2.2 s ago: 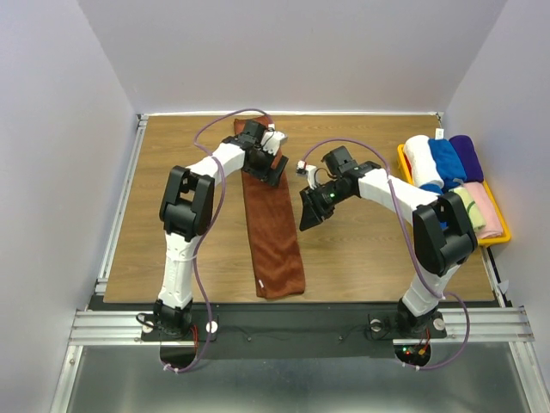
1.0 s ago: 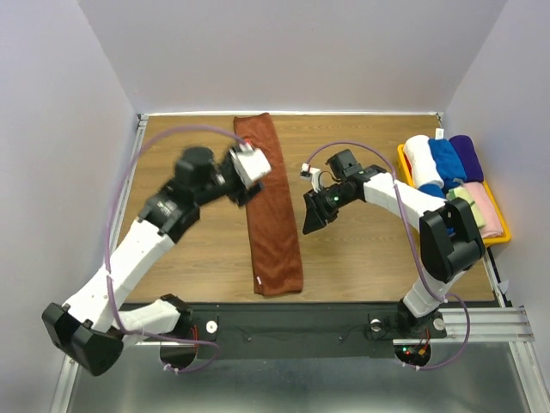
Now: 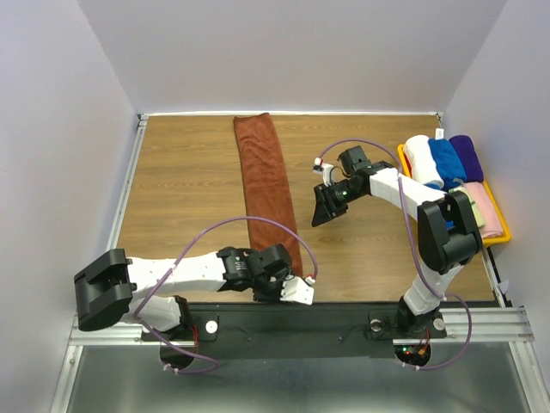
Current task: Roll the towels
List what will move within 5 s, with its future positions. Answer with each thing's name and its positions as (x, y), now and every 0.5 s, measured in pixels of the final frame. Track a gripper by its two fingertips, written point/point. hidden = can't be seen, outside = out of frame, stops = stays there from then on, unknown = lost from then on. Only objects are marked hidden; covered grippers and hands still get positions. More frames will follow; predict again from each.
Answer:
brown towel: (269, 206) (269, 206) (269, 206) (269, 206) (269, 206) (269, 206) (269, 208) (267, 197) (266, 191) stops
robot's left gripper: (278, 287)/(276, 298) (281, 284)/(278, 295) (280, 285)/(277, 296) (287, 280)/(283, 295) (283, 286)/(280, 297) (283, 290)/(283, 290) (286, 290)/(286, 290) (280, 240)/(280, 240) (276, 216)/(276, 216) (273, 213)/(273, 213) (264, 183)/(265, 192)
robot's right gripper: (312, 225)/(317, 223) (313, 224)/(318, 222) (314, 224)/(319, 221) (314, 224)/(319, 221) (317, 222)/(322, 220) (318, 222)/(323, 220) (321, 218)/(326, 216) (322, 214)/(327, 213) stops

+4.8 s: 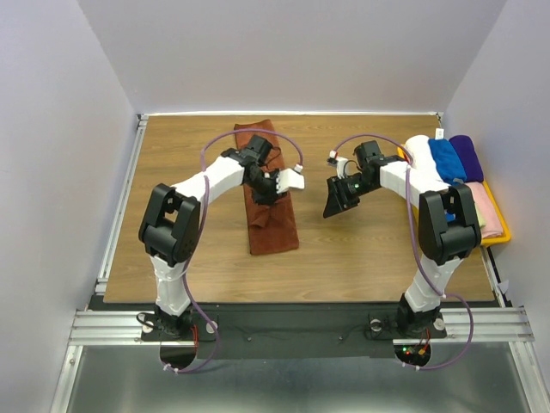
robot's left gripper: (272, 198)/(272, 204) (255, 187)/(257, 195) (267, 229)/(268, 233) (261, 210)/(263, 214) (256, 199)/(260, 209) (259, 213)/(262, 224) (264, 247)/(264, 263) (266, 240)/(266, 250) (268, 241)/(266, 256) (272, 244)/(271, 252) (269, 262)/(267, 267)
robot's right gripper: (324, 216)/(329, 214) (318, 206)/(323, 205) (299, 207)/(303, 206) (298, 207)/(303, 206) (291, 207)/(296, 206) (280, 201)/(287, 199) (282, 201)/(289, 199) (275, 217)/(279, 216) (280, 229)/(283, 228) (282, 234)/(285, 233) (307, 190)/(320, 183)

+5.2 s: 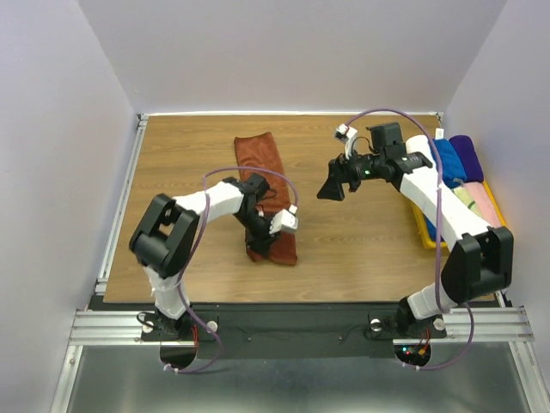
robot's left gripper: (269, 253)/(268, 257) (267, 251)/(267, 253) (266, 249)/(266, 251) (264, 246)/(264, 249) (232, 214)/(234, 221) (208, 202)/(216, 217) (242, 238)/(239, 262) (265, 251)/(258, 271) (261, 260)/(261, 262) stops
robot's right gripper: (317, 195)/(328, 182) (305, 248)/(308, 231) (275, 262)/(278, 244) (275, 259)/(275, 259) (276, 267)/(276, 267) (271, 261)/(271, 261) (273, 261)/(273, 261) (274, 260)/(274, 260) (274, 256)/(276, 256) (296, 212)/(302, 210) (307, 224)/(314, 205)

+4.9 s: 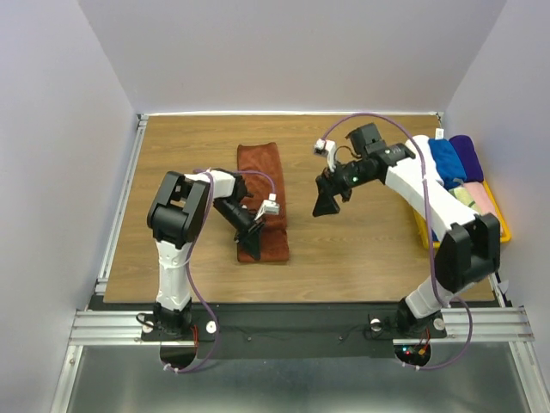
brown towel: (261, 203) (261, 203) (261, 202) (264, 207) (269, 215) stops
robot's left gripper: (261, 258)/(261, 258) (260, 256)/(260, 256) (258, 254)/(258, 254) (226, 211)/(228, 217) (238, 221)/(239, 248) (266, 252)/(260, 278) (268, 262)/(267, 268) (267, 263)/(266, 267) (267, 256)/(266, 258) (265, 256)/(265, 257) (259, 245)/(259, 250)
robot's right gripper: (312, 214)/(320, 198) (275, 261)/(275, 236) (270, 253)/(270, 253) (283, 254)/(283, 254) (280, 270)/(280, 270) (282, 266)/(282, 266) (280, 263)/(282, 264) (297, 197)/(305, 193) (302, 238)/(308, 216) (276, 266)/(275, 241) (275, 260)/(275, 257)

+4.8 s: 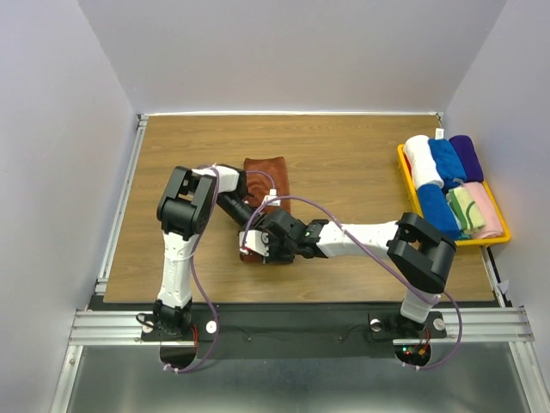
brown towel: (266, 212) (271, 215) (271, 220) (270, 222) (269, 222) (268, 221) (266, 218) (266, 216) (264, 216) (265, 220) (267, 228)
robot's left gripper: (263, 253)/(264, 255) (228, 210)/(233, 223) (230, 213)/(236, 242) (261, 251)/(255, 280) (267, 252)/(264, 279) (266, 265)/(266, 268) (261, 257)/(261, 260) (264, 250)/(264, 251) (265, 253)/(265, 254) (264, 251)/(264, 252) (230, 200)/(237, 217)
robot's right gripper: (274, 257)/(274, 255) (282, 263)/(283, 260) (277, 270)/(277, 269) (273, 269)/(274, 269) (273, 267)/(274, 267) (272, 262)/(275, 263) (286, 190)/(295, 187) (307, 223)/(314, 204) (278, 262)/(278, 238) (277, 253)/(277, 253) (284, 273)/(284, 271)

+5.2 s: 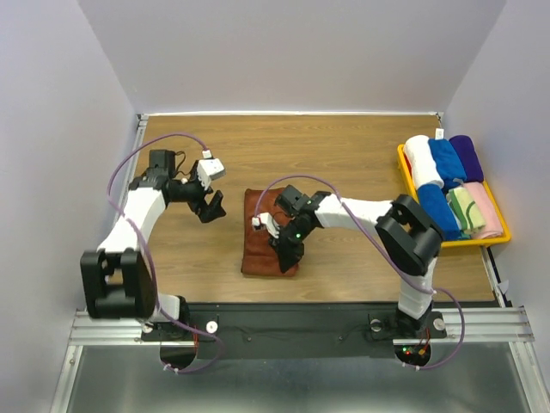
brown towel: (269, 233) (268, 234) (270, 233) (272, 232) (267, 228) (265, 226) (263, 225) (263, 224) (276, 228) (290, 232) (286, 240)
robot's left gripper: (214, 192)/(226, 212) (255, 238)/(254, 269) (267, 250)/(264, 275) (269, 263)/(268, 270) (269, 253)/(269, 258) (266, 250)/(267, 251) (265, 249)/(266, 250) (265, 245)/(266, 246) (290, 240)/(290, 243) (232, 189)/(239, 202) (255, 227)/(257, 257)
robot's right gripper: (281, 271)/(281, 269) (278, 271)/(279, 271) (280, 267)/(281, 267) (279, 256)/(282, 258) (304, 195)/(310, 193) (305, 235)/(313, 214) (274, 262)/(273, 236) (274, 250)/(274, 249) (298, 258)/(298, 255) (298, 260)/(298, 258) (293, 268)/(293, 267)

